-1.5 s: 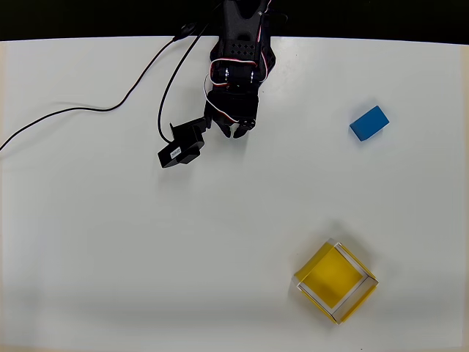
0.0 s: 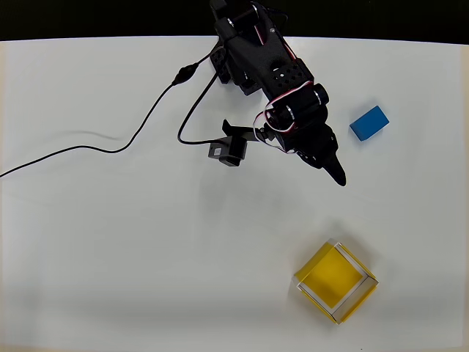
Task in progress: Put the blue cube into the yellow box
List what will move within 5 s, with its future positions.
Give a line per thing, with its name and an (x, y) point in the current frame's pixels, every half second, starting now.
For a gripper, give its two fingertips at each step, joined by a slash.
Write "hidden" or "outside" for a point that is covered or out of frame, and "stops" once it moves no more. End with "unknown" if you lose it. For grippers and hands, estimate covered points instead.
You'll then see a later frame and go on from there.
blue cube: (369, 123) (369, 123) (369, 123) (369, 123) (371, 126) (372, 129) (358, 173) (344, 237) (342, 276) (333, 290) (335, 291)
gripper: (303, 156)/(338, 185) (336, 123)/(373, 161) (352, 120)/(389, 148) (358, 114)/(392, 137) (361, 118)/(386, 133) (360, 119)/(377, 126) (348, 165)/(367, 169) (334, 235)/(354, 234) (333, 281)/(354, 277) (324, 295)/(344, 291) (325, 296)/(345, 293)

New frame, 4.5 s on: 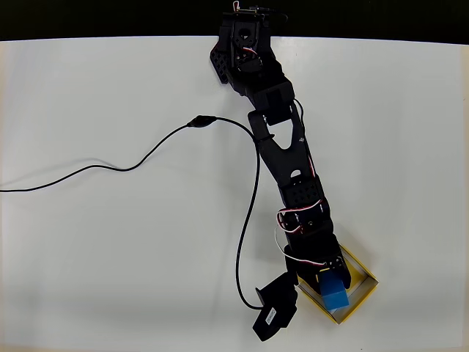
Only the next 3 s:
gripper: (324, 295)/(344, 291) (325, 296)/(345, 293) (326, 296)/(352, 290) (308, 311)/(331, 306) (238, 232)/(238, 232) (235, 178)/(235, 178) (232, 146)/(232, 146)

